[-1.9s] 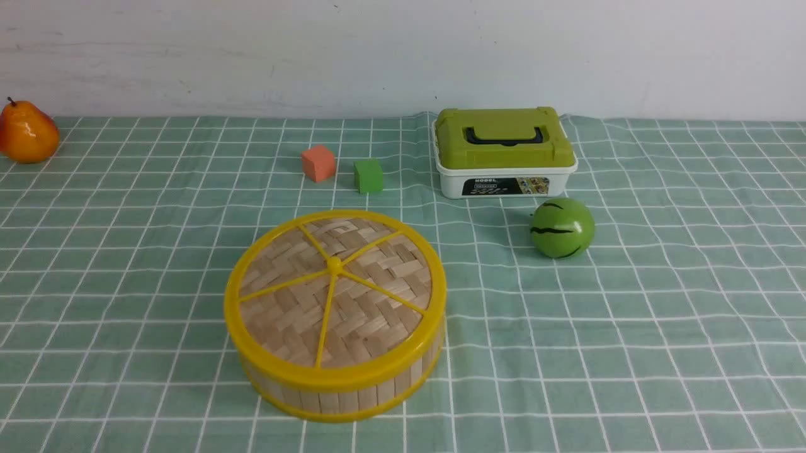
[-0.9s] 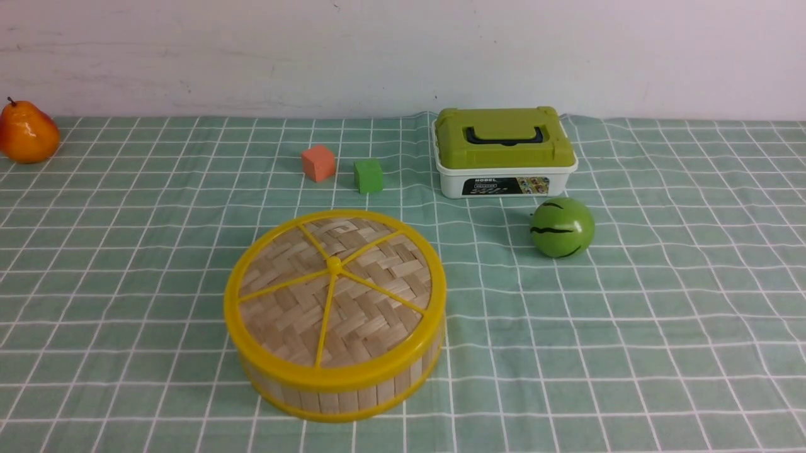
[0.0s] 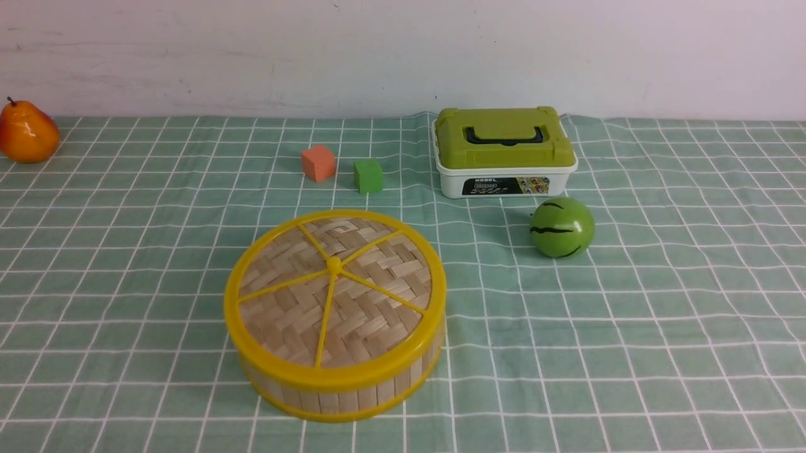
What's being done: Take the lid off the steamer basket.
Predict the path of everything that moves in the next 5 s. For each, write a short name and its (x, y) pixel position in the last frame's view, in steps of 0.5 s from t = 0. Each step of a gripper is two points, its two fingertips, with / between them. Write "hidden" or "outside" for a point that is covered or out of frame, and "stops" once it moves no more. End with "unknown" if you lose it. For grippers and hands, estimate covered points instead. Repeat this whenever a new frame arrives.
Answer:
yellow-rimmed woven bamboo lid: (335, 294) (335, 294) (335, 294) (335, 294) (335, 294) (335, 294) (335, 294) (335, 294) (335, 296) (336, 298) (363, 212)
robot's right gripper: outside outside outside outside outside outside (644, 213)/(646, 211) (397, 206)/(413, 194) (301, 269)/(336, 245) (319, 272)/(332, 262) (331, 231)/(339, 225)

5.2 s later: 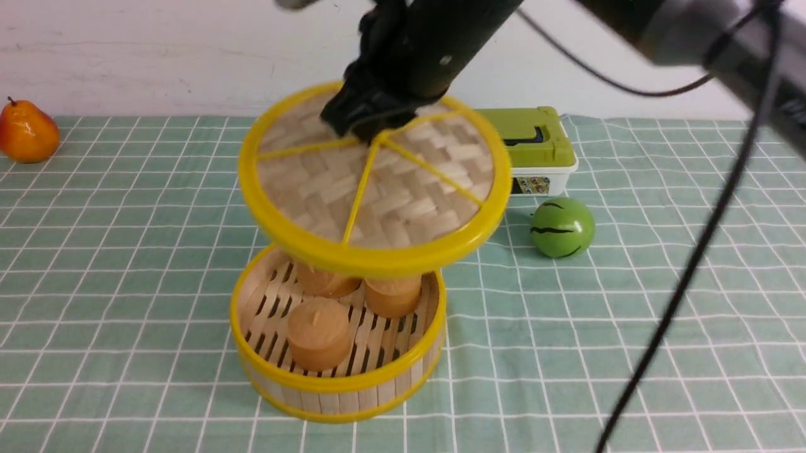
yellow-rimmed woven bamboo lid: (374, 177) (596, 235) (599, 348) (586, 354) stops
robot's right gripper: (360, 124)/(369, 117) (612, 205)/(622, 200) (576, 303)/(585, 299) (613, 225)/(659, 211) outside outside outside outside outside outside outside

